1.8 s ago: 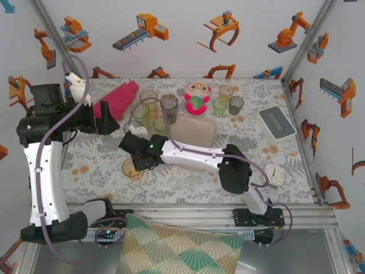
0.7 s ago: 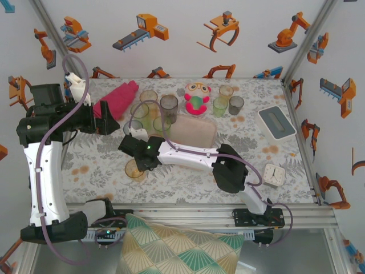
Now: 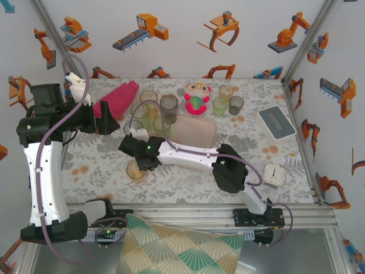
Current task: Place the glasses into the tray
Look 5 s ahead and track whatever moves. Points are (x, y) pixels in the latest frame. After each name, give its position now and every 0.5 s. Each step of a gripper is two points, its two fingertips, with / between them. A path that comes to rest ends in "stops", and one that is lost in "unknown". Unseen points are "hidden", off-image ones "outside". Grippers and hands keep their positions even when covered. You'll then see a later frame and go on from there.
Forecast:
wide amber glass: (137, 171) (138, 169) (148, 153) (177, 127) (197, 125) (189, 128) (184, 128) (181, 128) (181, 129) (181, 131) (181, 132)
robot's right gripper: (144, 158)/(145, 158) (145, 154)/(147, 154) (153, 144)/(155, 144) (187, 115)/(188, 115) (207, 114)/(208, 114) (199, 118)/(200, 118) (192, 118)/(193, 117) (190, 117)/(191, 117) (190, 119)/(191, 119) (189, 120)/(191, 120) (188, 122)/(191, 122)

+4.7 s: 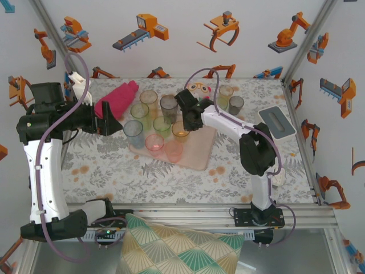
robot's left gripper: (102, 111)/(120, 116) (103, 111)/(121, 116) (103, 111)/(121, 116) (103, 111)/(121, 116) (103, 111)/(121, 116) (107, 113)/(123, 120) (110, 114)/(125, 122) stops
robot's right gripper: (189, 121)/(191, 121) (187, 123)/(192, 123) (186, 121)/(194, 121) (187, 115)/(195, 115) (201, 100)/(210, 100) (237, 83)/(246, 85) (242, 85)/(250, 87) (243, 91)/(250, 93) (244, 93)/(251, 95) (243, 98)/(249, 99) (243, 100)/(246, 101)

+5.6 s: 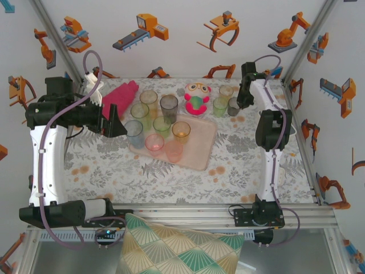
small smoky grey glass: (234, 106) (237, 108) (239, 108) (241, 106) (228, 106) (207, 112) (193, 116) (190, 117) stops
robot's right gripper: (244, 101)/(245, 101) (246, 101)/(248, 102) (249, 102)/(250, 102) (253, 102)/(254, 102) (242, 97)/(243, 97) (213, 103)/(214, 103) (201, 107)/(202, 107) (197, 109)/(198, 109) (196, 109)/(197, 109) (193, 109)/(197, 109) (192, 108)/(198, 108)

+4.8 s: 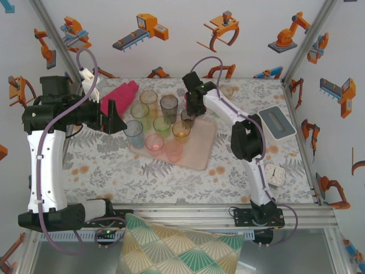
robot's right gripper: (191, 107)/(197, 107) (194, 105)/(201, 104) (201, 93)/(209, 93) (230, 90)/(239, 91) (237, 94)/(246, 96) (232, 98)/(240, 100) (228, 95)/(235, 98) (226, 96)/(233, 98) (227, 97)/(233, 99) (228, 101)/(232, 102) (228, 101)/(231, 102)

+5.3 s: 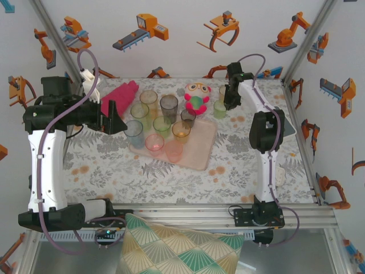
small green glass: (221, 109) (221, 109) (220, 107) (215, 114) (204, 135) (198, 148) (196, 153) (195, 155) stops
robot's right gripper: (229, 102)/(231, 102) (230, 101)/(231, 102) (230, 99)/(230, 100) (225, 106)/(225, 106) (212, 125)/(213, 125) (206, 140)/(206, 140) (205, 144)/(205, 144) (203, 146)/(204, 146) (202, 147)/(206, 147) (200, 146)/(209, 146) (198, 138)/(208, 138)

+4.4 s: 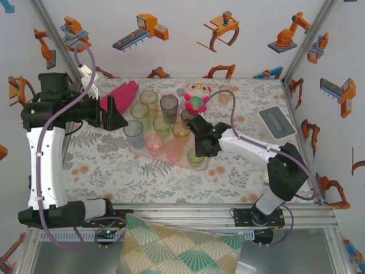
robot's right gripper: (200, 147)/(208, 147) (198, 140)/(209, 140) (202, 127)/(212, 127) (222, 97)/(231, 99) (231, 85)/(240, 88) (231, 84)/(239, 87) (233, 84)/(241, 87) (232, 84)/(239, 87) (235, 86)/(241, 89) (235, 88)/(240, 90) (236, 91)/(238, 92)

